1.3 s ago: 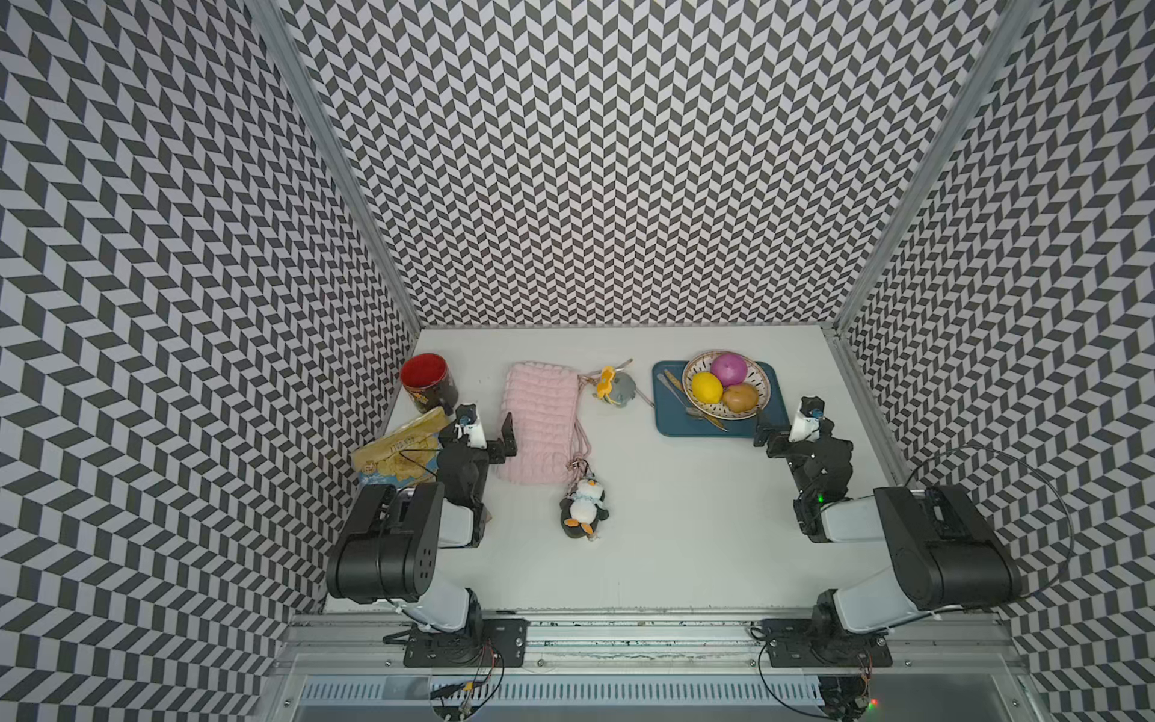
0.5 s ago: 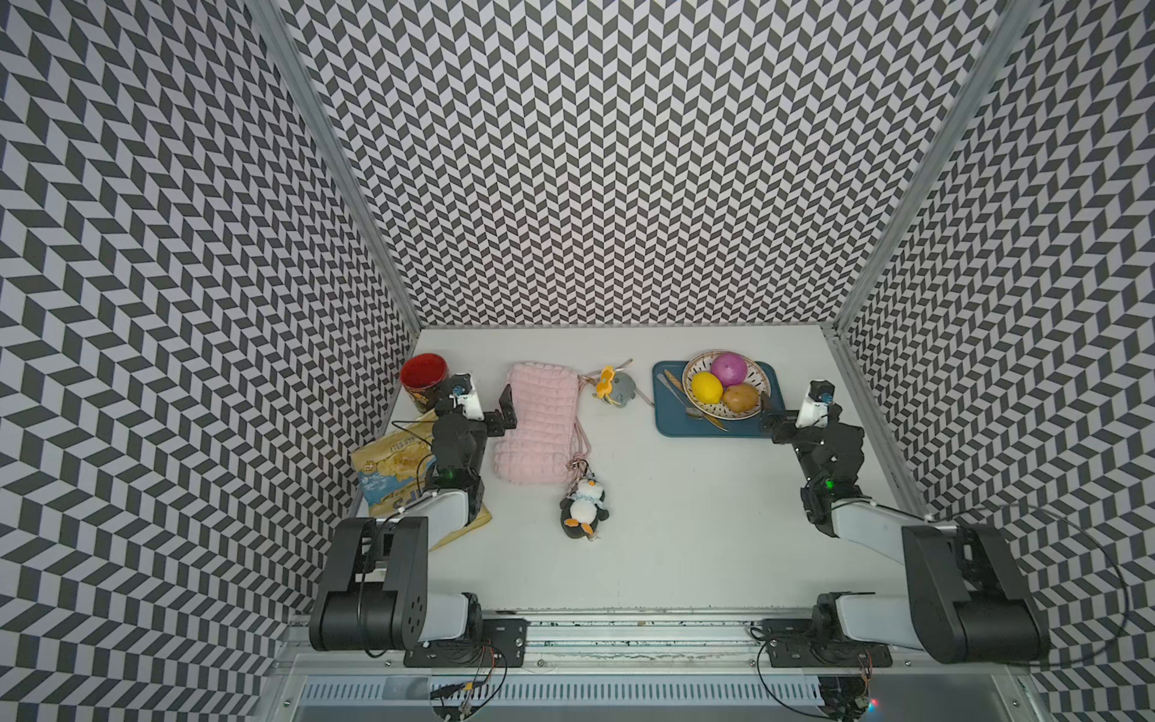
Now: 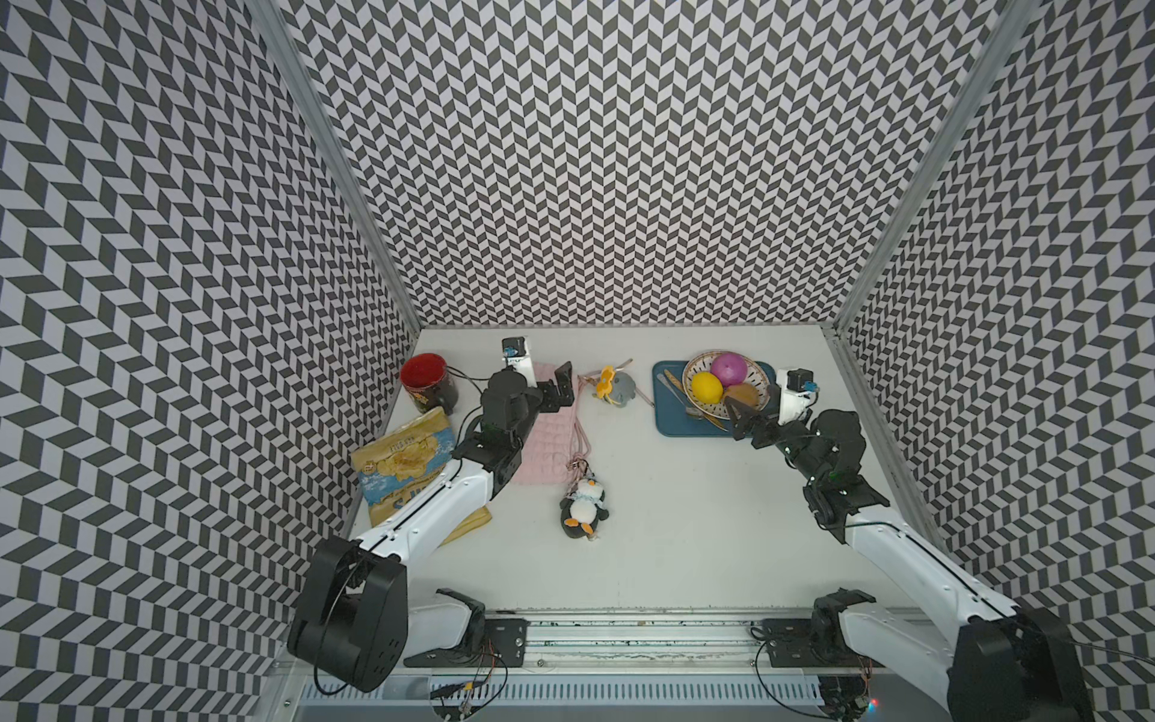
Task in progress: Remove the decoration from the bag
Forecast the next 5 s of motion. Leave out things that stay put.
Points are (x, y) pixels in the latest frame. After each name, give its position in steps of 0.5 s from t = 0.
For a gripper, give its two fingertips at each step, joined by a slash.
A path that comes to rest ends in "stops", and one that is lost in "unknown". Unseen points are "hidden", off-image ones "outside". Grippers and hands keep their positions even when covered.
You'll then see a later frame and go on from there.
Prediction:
pink knitted bag: (540, 422) (540, 422) (540, 422) (540, 422) (551, 422) (562, 421) (574, 421) (568, 427) (574, 431) (572, 422) (567, 422)
black and white penguin plush charm: (583, 509) (583, 509) (583, 509) (583, 509) (584, 514) (585, 519) (587, 523) (588, 531) (593, 531) (592, 527) (587, 538)
grey plush bird charm with yellow feet: (615, 386) (615, 386) (615, 386) (615, 386) (613, 389) (611, 391) (608, 393) (599, 398) (606, 404) (612, 404) (618, 419)
robot's left gripper: (520, 367)/(566, 365) (556, 382)/(596, 385) (560, 407)/(588, 412) (563, 417)/(577, 420) (578, 398)/(580, 398) (584, 378)/(586, 377) (581, 386)/(583, 385) (577, 398)/(578, 397) (581, 400)/(582, 399) stops
robot's right gripper: (726, 398)/(766, 389) (697, 425)/(732, 411) (690, 432)/(724, 418) (688, 435)/(720, 420) (679, 442)/(707, 425) (638, 470)/(662, 446) (603, 503)/(623, 479) (587, 501)/(607, 482) (582, 496)/(602, 478) (615, 469)/(642, 437) (624, 423)/(656, 388)

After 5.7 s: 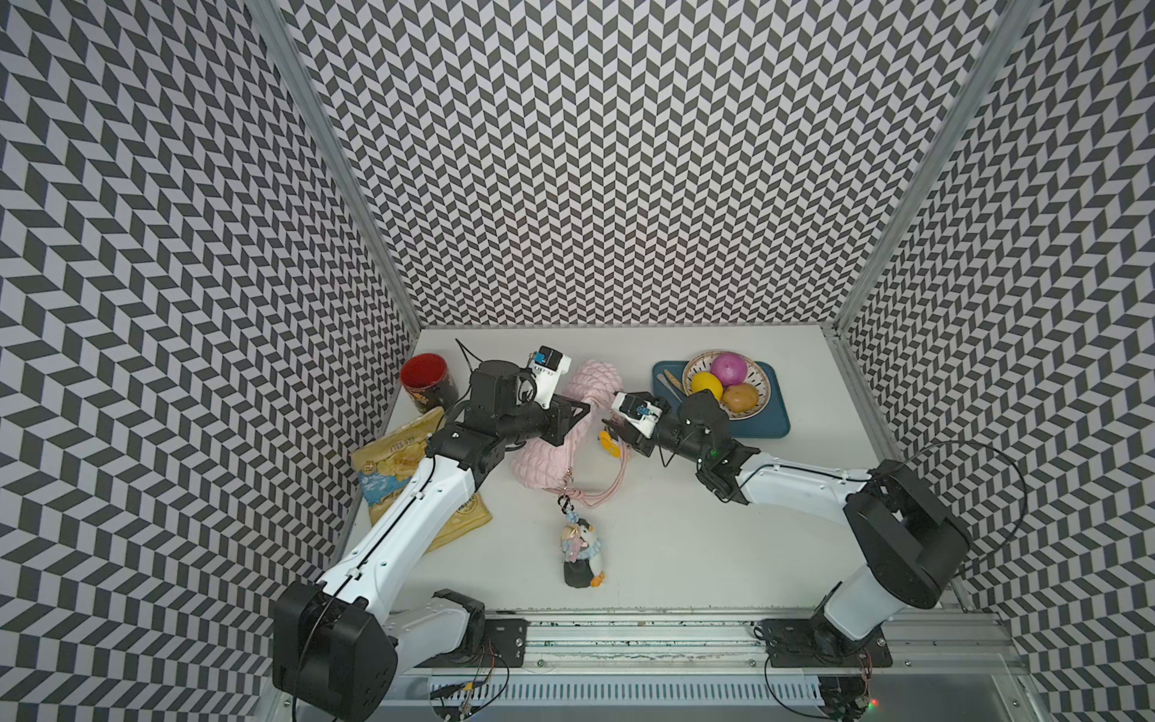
pink knitted bag: (561, 428) (568, 431) (588, 440) (592, 442) (595, 443) (597, 444) (597, 445) (593, 446) (593, 448) (598, 451) (602, 454)
black and white penguin plush charm: (581, 552) (576, 551) (545, 545) stops
grey plush bird charm with yellow feet: (614, 437) (619, 451) (635, 487) (638, 489) (642, 491) (644, 494) (640, 500) (641, 477) (643, 469) (644, 484) (645, 495)
robot's left gripper: (586, 407)/(588, 408) (580, 412)/(582, 413) (586, 412)/(607, 433) (605, 460)/(626, 485) (611, 460)/(626, 480) (622, 476)/(624, 479) (621, 459)/(623, 461) (618, 440)/(620, 442) (624, 441)/(626, 443) (624, 451)/(625, 454) (626, 454)/(627, 458)
robot's right gripper: (604, 419)/(616, 395) (616, 417)/(617, 416) (625, 436)/(626, 435) (623, 440)/(624, 440) (627, 445)/(628, 444) (633, 444)/(634, 443) (628, 443)/(635, 434) (647, 438)/(662, 419) (662, 485)/(672, 460) (653, 488)/(661, 460) (647, 487)/(650, 463)

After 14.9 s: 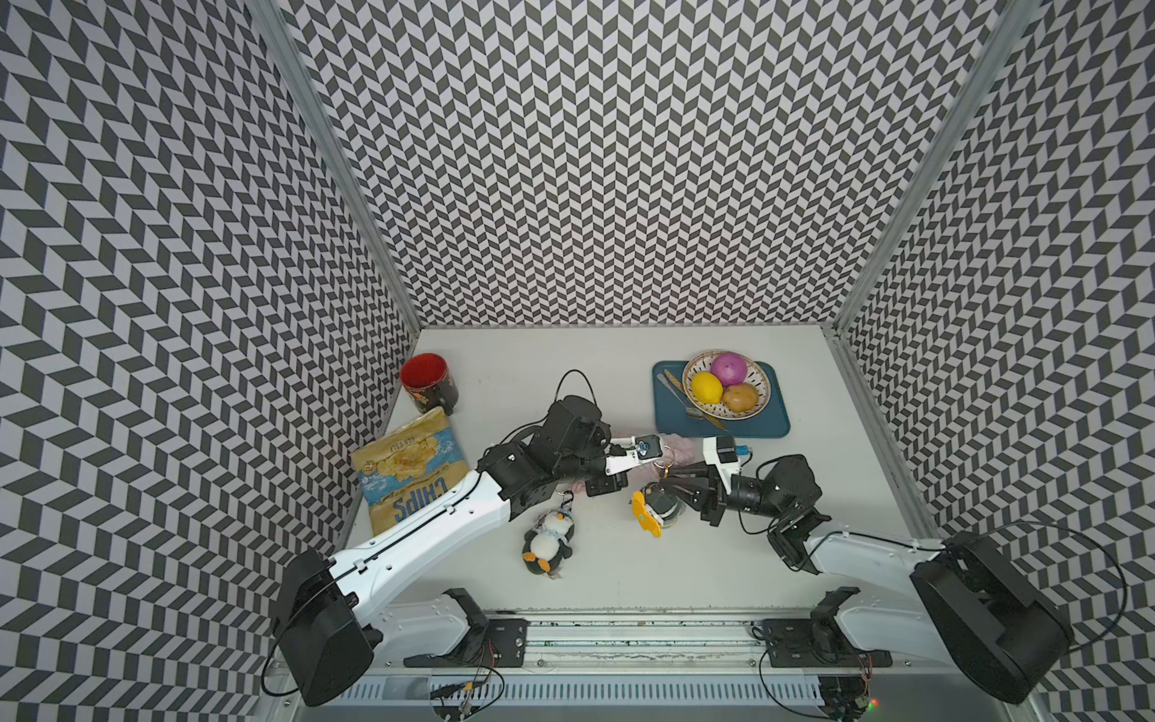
robot's left gripper: (638, 456)/(639, 459) (640, 461)/(641, 465) (646, 464)/(647, 467) (648, 467)/(648, 471) (649, 471)/(649, 474) (651, 477)/(651, 481) (655, 480)/(655, 483) (653, 474)/(654, 478) (649, 454)/(651, 457) (664, 452)/(666, 455) (666, 453)/(668, 456)

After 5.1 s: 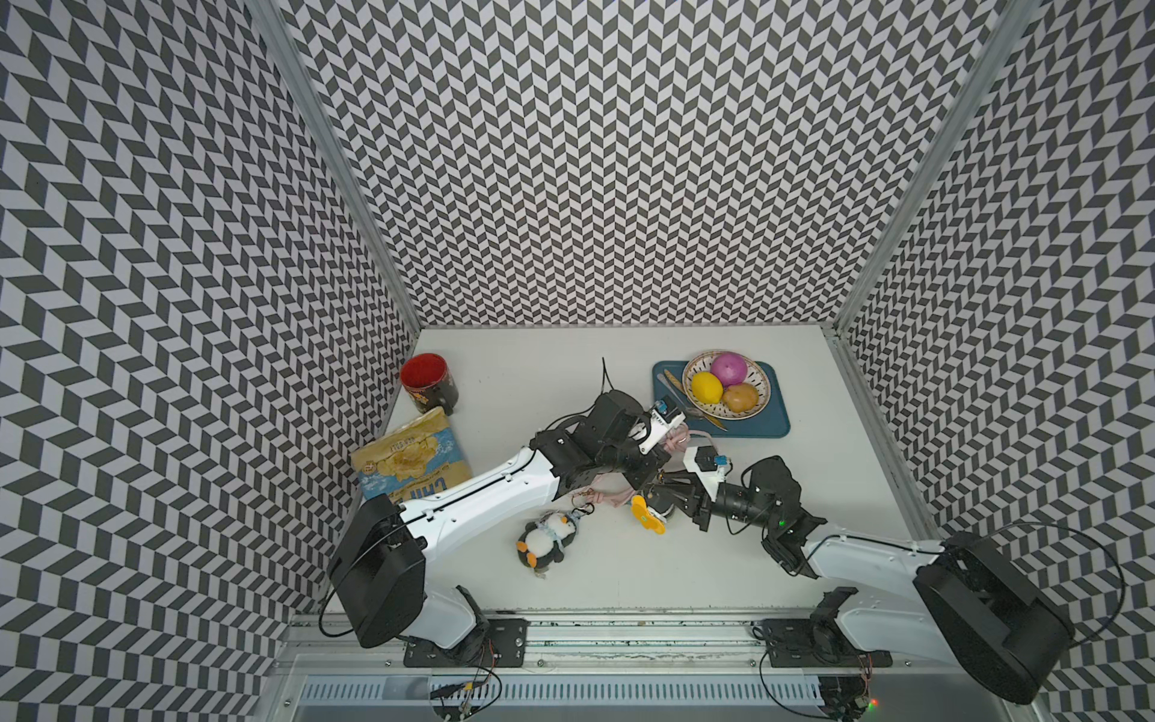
grey plush bird charm with yellow feet: (655, 505) (657, 507) (663, 507) (657, 526) (624, 567) stops
robot's left gripper: (666, 455)/(668, 457) (667, 462)/(669, 464) (667, 469)/(669, 471) (659, 469)/(660, 472) (651, 470)/(653, 472) (655, 454)/(657, 456) (648, 463)/(649, 466) (651, 462)/(652, 470) (612, 434)/(635, 466) (550, 484)/(584, 486) (562, 503)/(579, 497)
robot's right gripper: (654, 488)/(657, 479) (655, 487)/(657, 480) (655, 489)/(657, 482) (655, 488)/(659, 480) (659, 480)/(663, 472) (663, 478)/(676, 458) (664, 471)/(680, 442) (650, 461)/(653, 452) (660, 460)/(662, 455) (667, 460)/(670, 456) (669, 460)/(671, 456)

